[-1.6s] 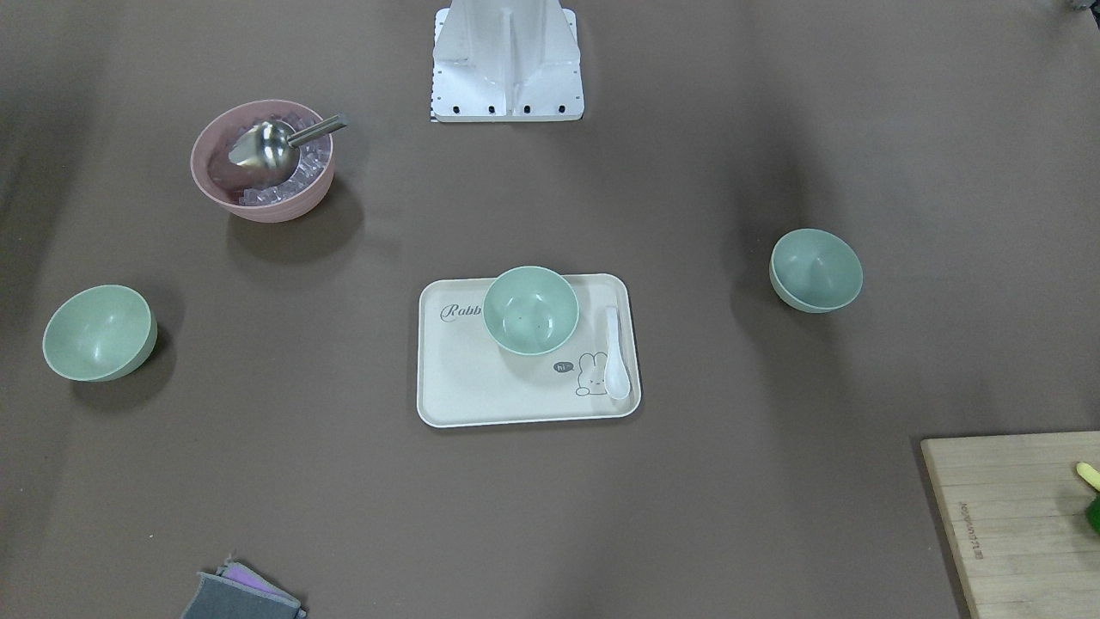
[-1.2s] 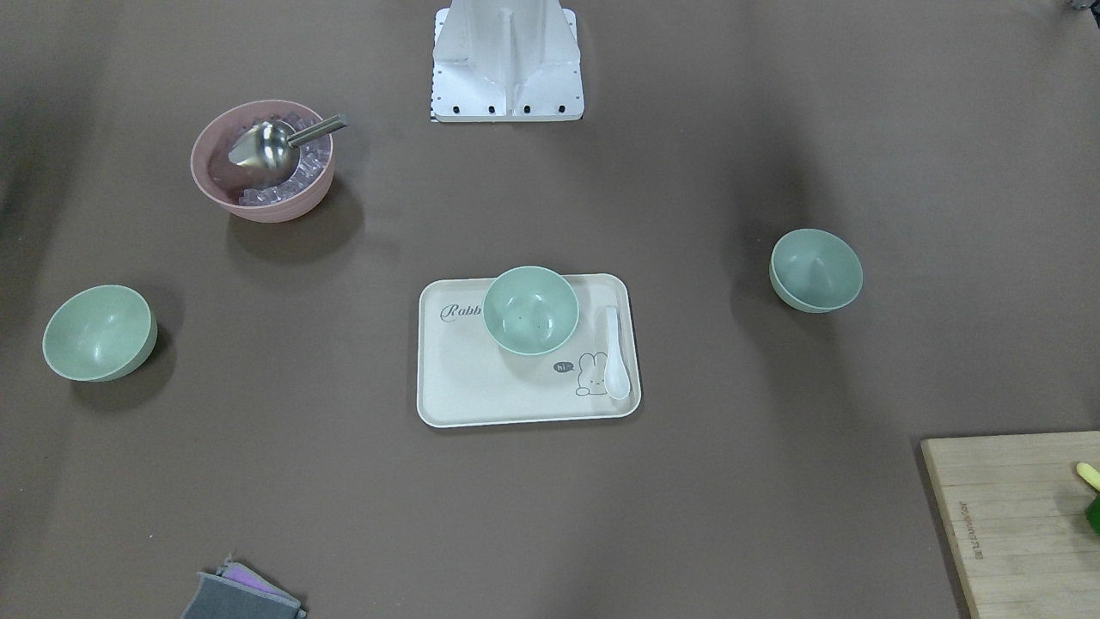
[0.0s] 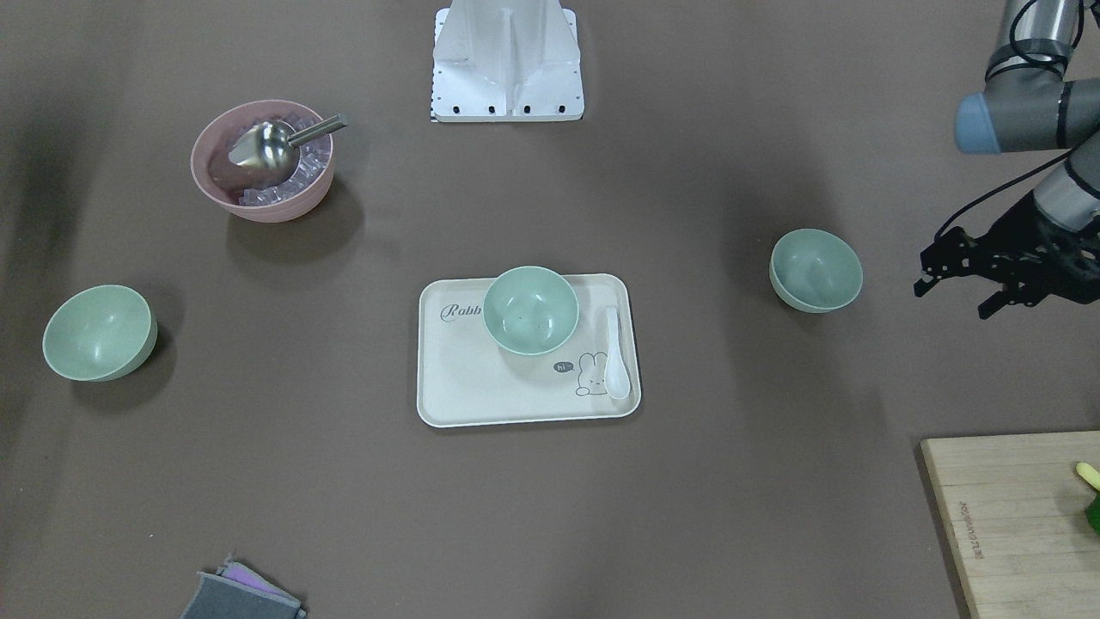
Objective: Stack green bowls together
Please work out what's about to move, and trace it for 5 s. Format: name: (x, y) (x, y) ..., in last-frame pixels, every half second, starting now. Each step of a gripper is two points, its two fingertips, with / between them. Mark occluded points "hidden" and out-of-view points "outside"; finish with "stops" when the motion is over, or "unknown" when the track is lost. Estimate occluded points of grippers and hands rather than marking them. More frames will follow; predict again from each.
green bowl: (815, 270) (815, 270) (814, 269) (804, 266) (781, 261) (729, 263) (629, 276) (536, 289) (529, 292) stops
robot's left gripper: (980, 314)/(920, 293) (913, 312)/(857, 297) (864, 300)/(830, 288) (849, 292)/(835, 286) (835, 284)/(833, 283) (776, 280)/(774, 279) (656, 277)/(654, 276) (586, 304)/(583, 303) (575, 309)/(573, 309) stops

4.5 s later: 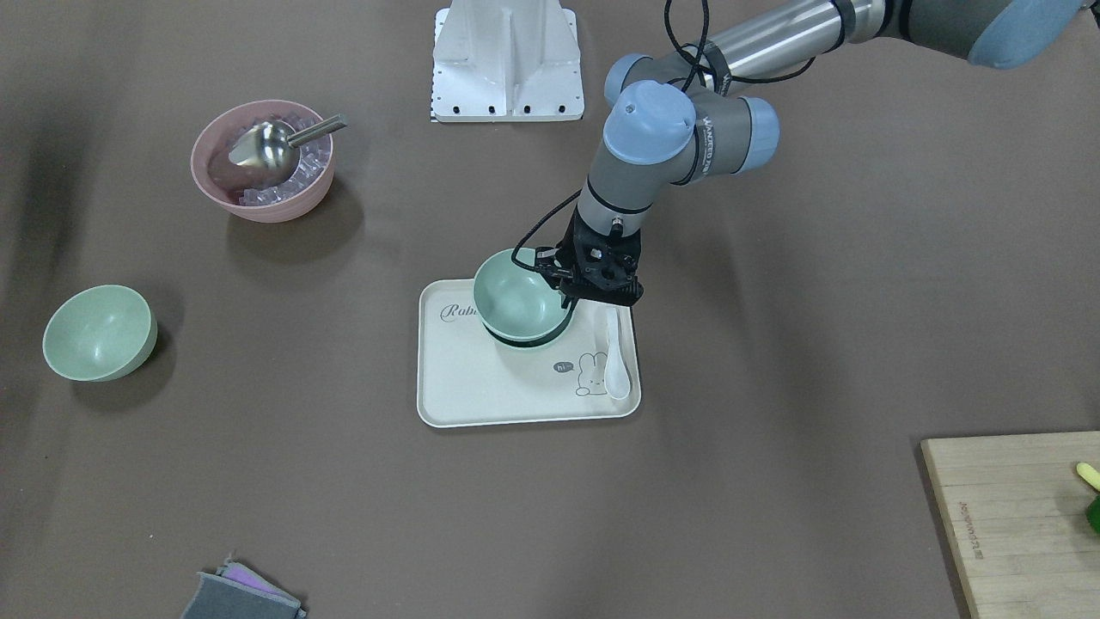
robot's left gripper: (570, 306)/(567, 306) (570, 306)/(568, 306) (571, 307)/(569, 307) (575, 311)/(573, 310) (578, 313)/(575, 313) (580, 317)/(577, 316) (578, 316)/(576, 315) (578, 315)/(575, 315) (585, 316)/(565, 313) (643, 317)/(580, 304) (822, 313)/(751, 292)

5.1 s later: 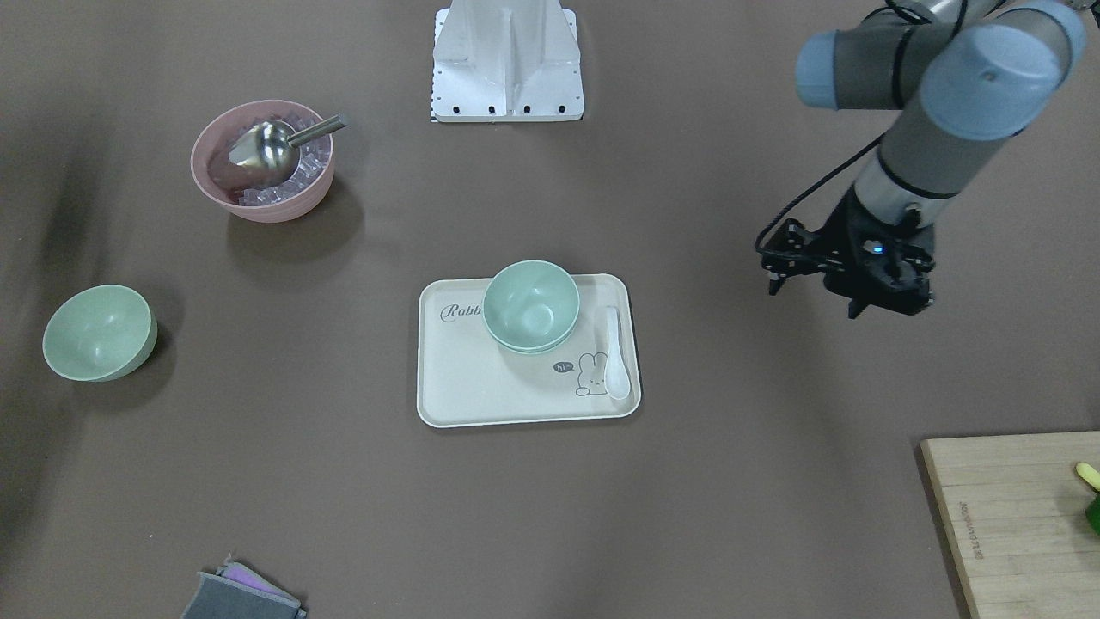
green bowl: (100, 334) (100, 334) (100, 334) (100, 334) (100, 334) (112, 337) (187, 332) (317, 319) (447, 306) (509, 300) (529, 299)
robot's left gripper: (848, 313)/(776, 291) (988, 303)/(914, 280) (1005, 300)/(930, 277) (1005, 299)/(931, 277) (1005, 299)/(931, 277) (1006, 300)/(931, 278) (1035, 302)/(960, 284) outside outside stops
robot's right gripper: outside (53, 333)/outside (58, 335)/(12, 337) (66, 333)/(32, 335) (67, 334)/(39, 335) (63, 336)/(59, 337) (97, 356)/(93, 356) (253, 346)/(250, 345) (415, 301)/(411, 301) (473, 289)/(470, 288) (485, 289)/(482, 288)

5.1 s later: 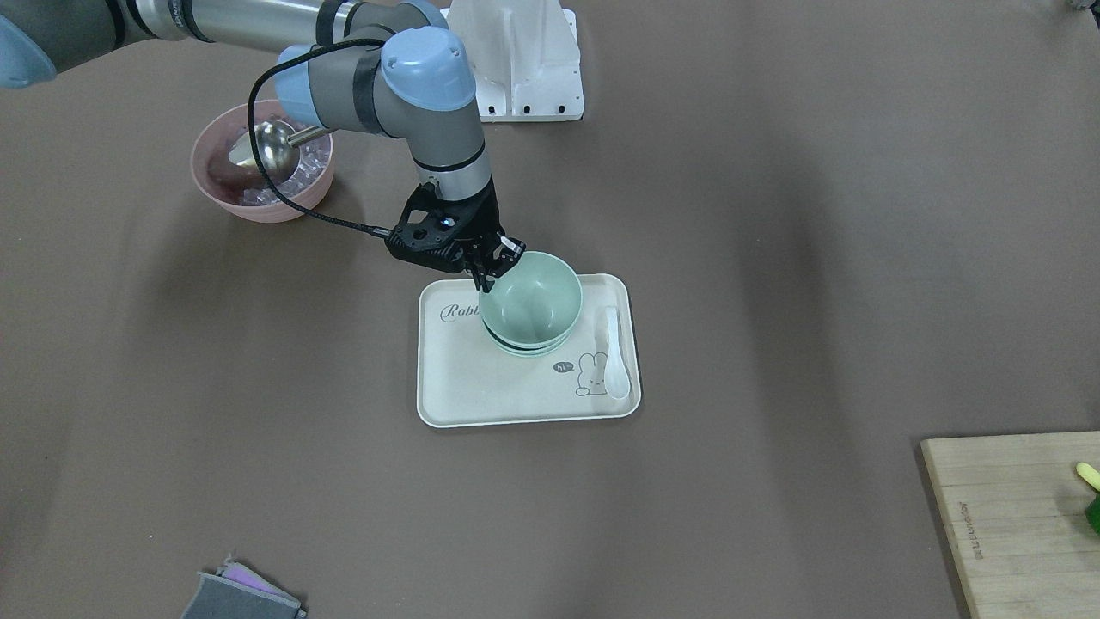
robot's right gripper: (485, 288)/(482, 287) (485, 286)/(482, 285) (483, 287)/(480, 286) (489, 289)/(476, 286) (501, 295)/(447, 284) (401, 333)/(334, 324) (214, 357)/(136, 357) outside outside outside outside

